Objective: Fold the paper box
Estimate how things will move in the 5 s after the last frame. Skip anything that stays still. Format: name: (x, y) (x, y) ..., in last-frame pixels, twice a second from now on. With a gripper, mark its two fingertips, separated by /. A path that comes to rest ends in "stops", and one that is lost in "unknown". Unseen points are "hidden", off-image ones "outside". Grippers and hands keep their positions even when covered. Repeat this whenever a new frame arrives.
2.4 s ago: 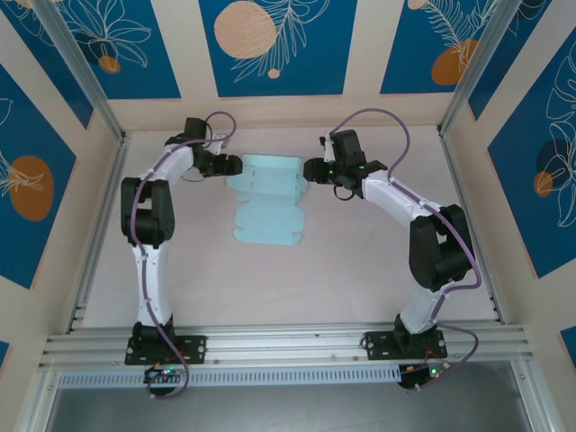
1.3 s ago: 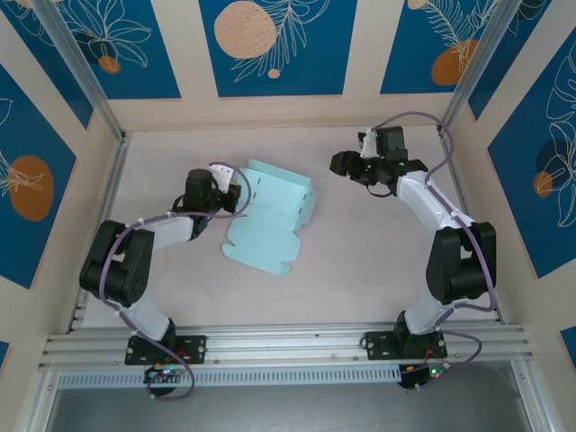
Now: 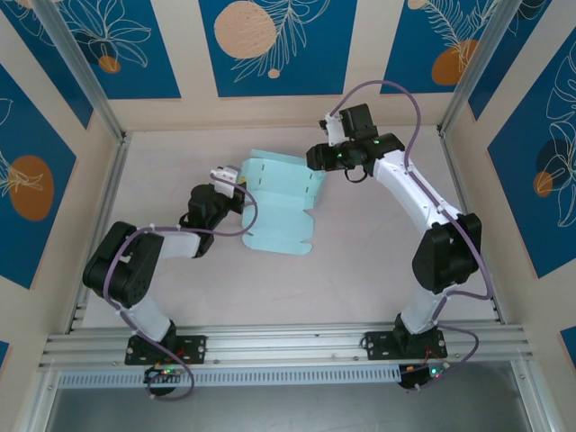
light blue paper box: (281, 200) (281, 200) (281, 200) (281, 204) (282, 210) (282, 214) (280, 214) (280, 215) (286, 222) (290, 230) (289, 229)
robot's left gripper: (244, 179)/(245, 179) (244, 178)/(245, 179) (244, 178)/(245, 179) (228, 173)/(253, 183) (232, 150)/(256, 178) (257, 164)/(266, 184) (265, 167)/(269, 178) (269, 176)/(269, 176) (272, 192)/(272, 193) (277, 195)/(277, 196) (277, 194)/(277, 194)
robot's right gripper: (310, 160)/(322, 158) (310, 169)/(323, 166) (313, 168)/(319, 166) (313, 172)/(313, 172) (306, 166)/(306, 166) (302, 167)/(303, 167) (302, 167)/(303, 166) (303, 168)/(303, 168) (315, 174)/(326, 172) (345, 189)/(351, 191) (325, 196)/(331, 198)

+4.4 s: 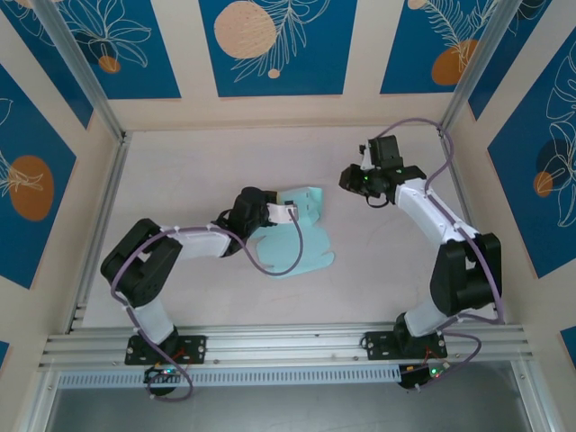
robot's left gripper: (277, 196)/(278, 196) (277, 194)/(277, 194) (276, 193)/(276, 193) (275, 192)/(275, 192) (276, 192)/(276, 192) (279, 194)/(279, 194) (279, 194)/(279, 194) (279, 194)/(279, 194) (280, 193)/(280, 194) (281, 190)/(281, 196) (261, 161)/(281, 189)
robot's right gripper: (343, 181)/(350, 183) (330, 198)/(335, 201) (315, 202)/(321, 204) (309, 203)/(314, 204) (309, 204)/(314, 205) (310, 204)/(317, 204) (306, 206)/(316, 205) (303, 198)/(315, 196) (305, 197)/(311, 195) stops

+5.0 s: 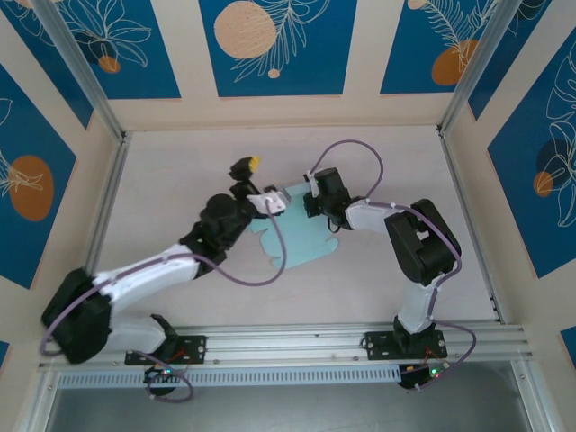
light blue paper box: (292, 226) (287, 229) (285, 230) (284, 232) stops
robot's left gripper: (259, 160)/(281, 188) (192, 184)/(227, 189) (221, 198)/(240, 198) (241, 229)/(254, 226) (227, 217)/(235, 215) (216, 199)/(235, 196) (211, 196)/(238, 201) (216, 204)/(243, 212) (228, 197)/(254, 209) (224, 195)/(251, 205) (219, 198)/(247, 208)

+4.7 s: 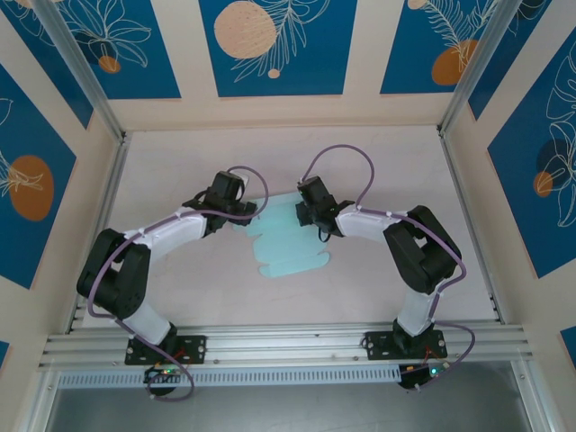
robot's left gripper: (219, 197)/(247, 207) (222, 200)/(251, 210) (217, 206)/(246, 210) (212, 249)/(233, 244) (228, 242)/(251, 235) (236, 238)/(261, 231) (245, 228)/(266, 225) (254, 225)/(272, 223) (256, 225)/(276, 224) (225, 219)/(246, 221) (180, 223)/(201, 215)

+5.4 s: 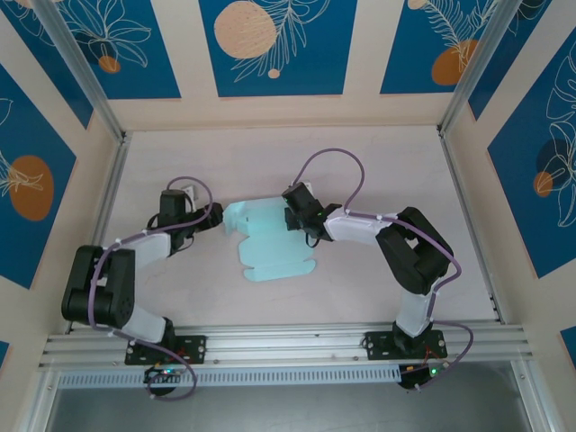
light blue paper box: (272, 237) (275, 237) (278, 238) (279, 238) (276, 237) (274, 235) (268, 236) (261, 238) (254, 245) (257, 251) (260, 252)
robot's left gripper: (202, 216)/(220, 210) (220, 216)/(237, 213) (234, 216)/(248, 216) (237, 220)/(248, 222) (238, 227)/(248, 229) (245, 218)/(255, 220) (241, 212)/(246, 213) (234, 211)/(237, 211) (227, 218)/(230, 217) (226, 229)/(235, 228) (228, 225)/(240, 223)
robot's right gripper: (296, 212)/(298, 212) (296, 210)/(298, 210) (296, 211)/(298, 211) (295, 211)/(298, 210) (293, 210)/(296, 210) (294, 210)/(296, 210) (290, 213)/(293, 212) (286, 215)/(288, 215) (281, 220)/(284, 220) (283, 228)/(286, 228) (285, 229)/(288, 228)

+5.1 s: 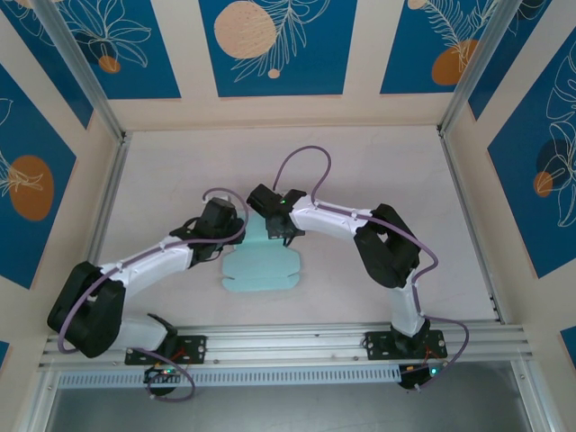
light blue paper box: (260, 252) (258, 252) (254, 250) (255, 251) (264, 259) (274, 266) (269, 254) (266, 248) (267, 246) stops
robot's left gripper: (226, 228)/(238, 226) (225, 240)/(234, 239) (228, 236)/(230, 235) (223, 236)/(233, 235) (218, 220)/(241, 218) (227, 246)/(245, 244) (221, 246)/(240, 245) (218, 248)/(239, 247) (219, 245)/(240, 244) (221, 242)/(242, 242) (221, 239)/(244, 238)
robot's right gripper: (285, 229)/(288, 228) (283, 229)/(286, 229) (280, 229)/(283, 229) (280, 230)/(283, 229) (285, 238)/(288, 237) (290, 246)/(293, 245) (280, 231)/(291, 228) (282, 236)/(296, 231) (288, 242)/(299, 237) (294, 241)/(296, 240) (294, 241)/(302, 236)

